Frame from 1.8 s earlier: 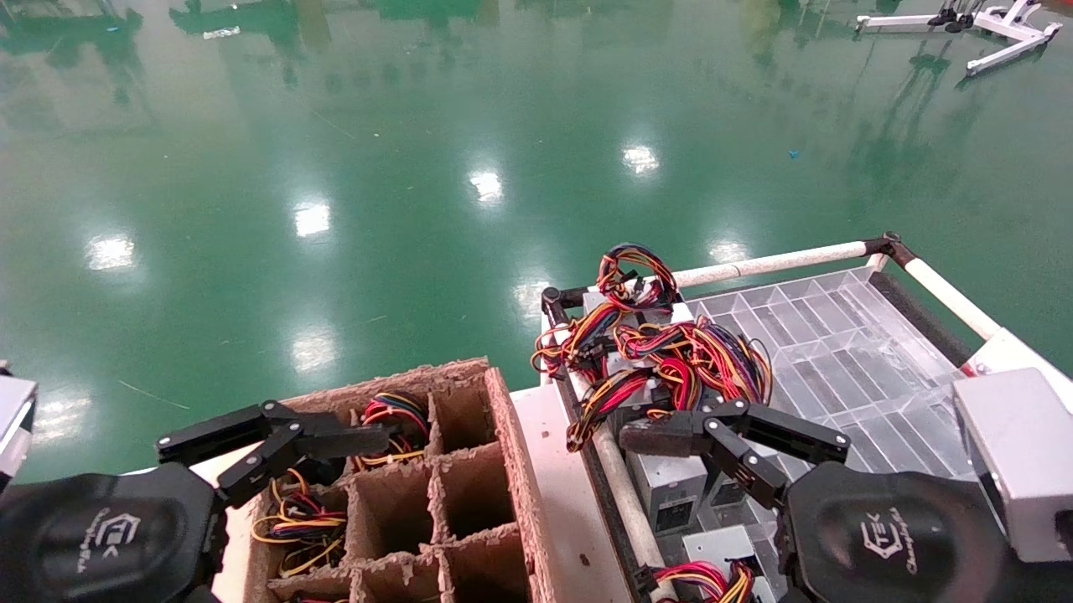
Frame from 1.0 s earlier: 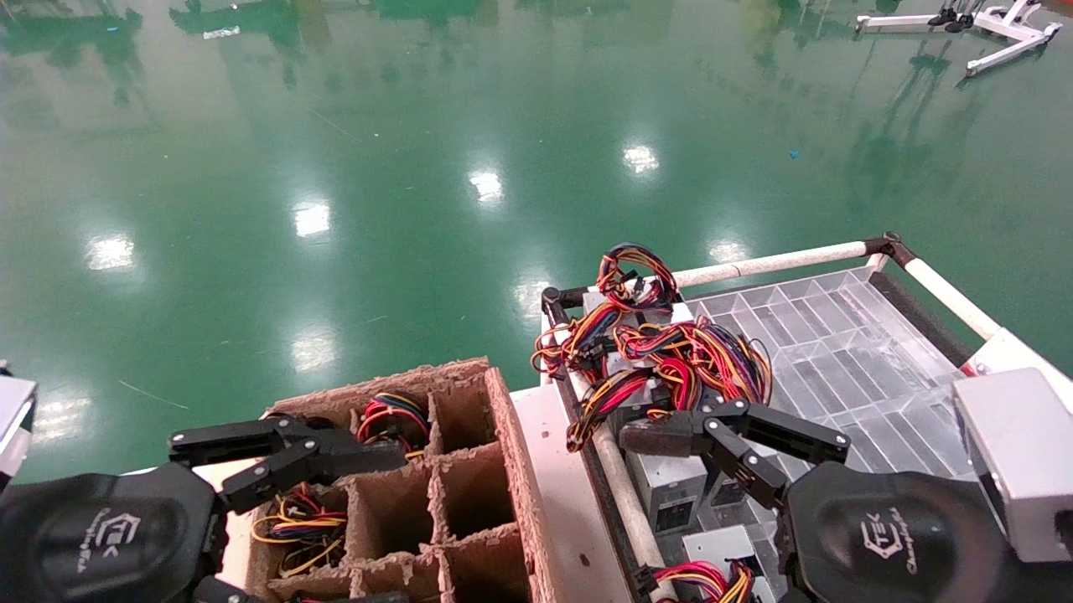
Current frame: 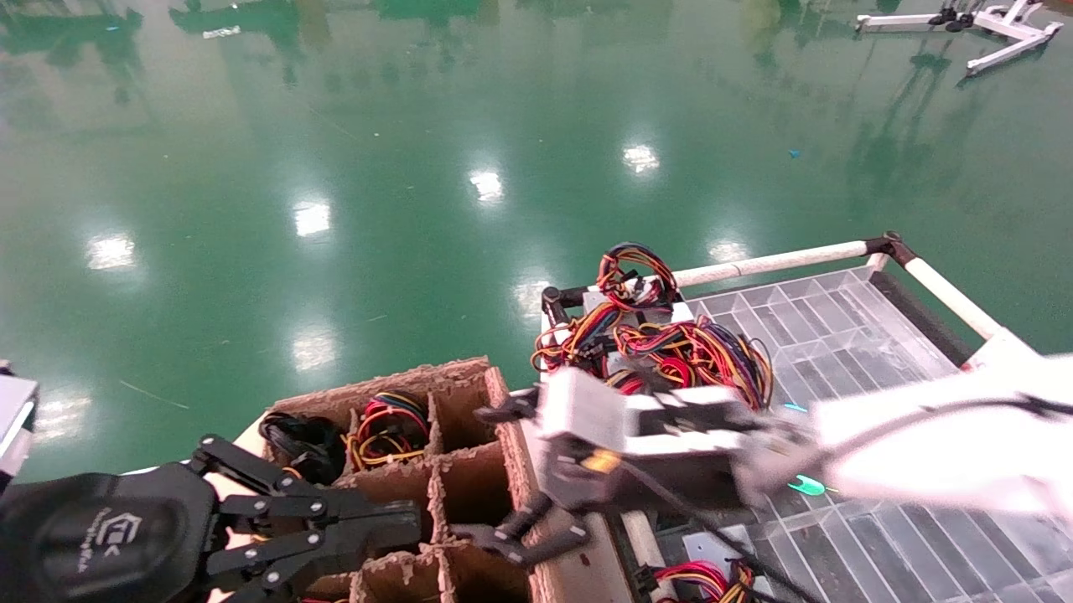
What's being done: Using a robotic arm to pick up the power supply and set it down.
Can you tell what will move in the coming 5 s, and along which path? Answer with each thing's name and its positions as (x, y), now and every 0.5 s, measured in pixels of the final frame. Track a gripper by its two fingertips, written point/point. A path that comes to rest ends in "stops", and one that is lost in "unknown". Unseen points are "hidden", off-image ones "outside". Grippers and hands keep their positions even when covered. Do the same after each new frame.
silver power supply with coloured cables: (394, 442) (394, 442) (394, 442) (394, 442) (394, 442) (394, 440) (402, 409) (454, 293) (505, 177) (662, 233) (847, 318)
robot's left gripper: (417, 529)/(417, 509) (417, 524)/(417, 514) (417, 526)/(417, 512) (414, 552)/(413, 490) (398, 601)/(399, 456) outside/(387, 441) stops
robot's right gripper: (476, 521)/(492, 432) (421, 496)/(430, 416) (411, 482)/(418, 407) (411, 455)/(419, 398) (402, 430)/(408, 404) (396, 428)/(398, 421) (383, 393)/(385, 390) (379, 262)/(381, 259) (491, 76)/(493, 73) (694, 79)/(696, 74) (893, 190)/(895, 185)

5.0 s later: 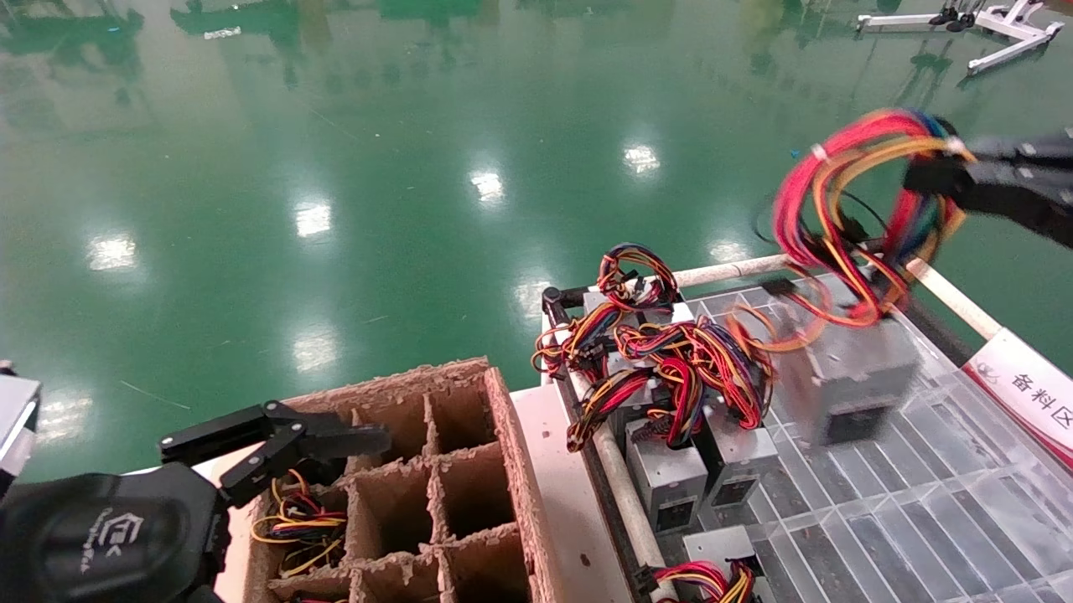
silver power supply with coloured cables: (847, 318) (852, 425) (814, 472) (795, 507) (811, 531) (821, 544) (812, 533) (803, 523) (789, 529) (778, 534) (778, 534)
robot's right gripper: (893, 190)/(895, 185) (917, 305)/(918, 301) (866, 381)/(867, 378) (826, 430)/(827, 426) (869, 465)/(870, 461) (932, 496)/(933, 492) (886, 477)/(888, 474) (852, 467)/(853, 464) (845, 461)/(849, 449) (828, 443)/(838, 408) (772, 480)/(778, 414)

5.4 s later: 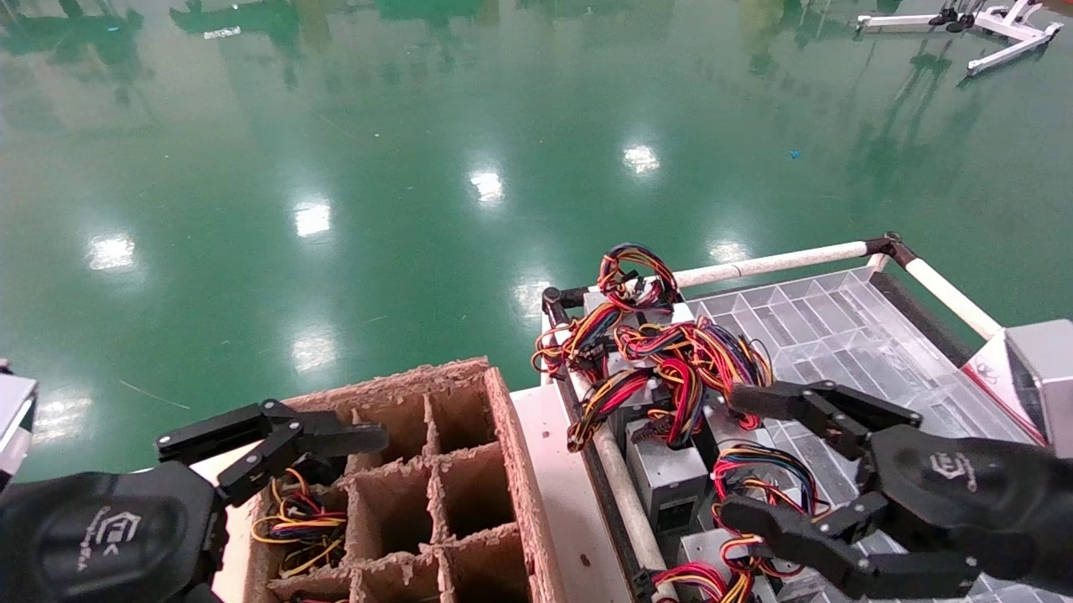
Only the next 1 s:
robot's right gripper: (727, 522)/(726, 429) (679, 581)/(673, 455) outside/(639, 477)

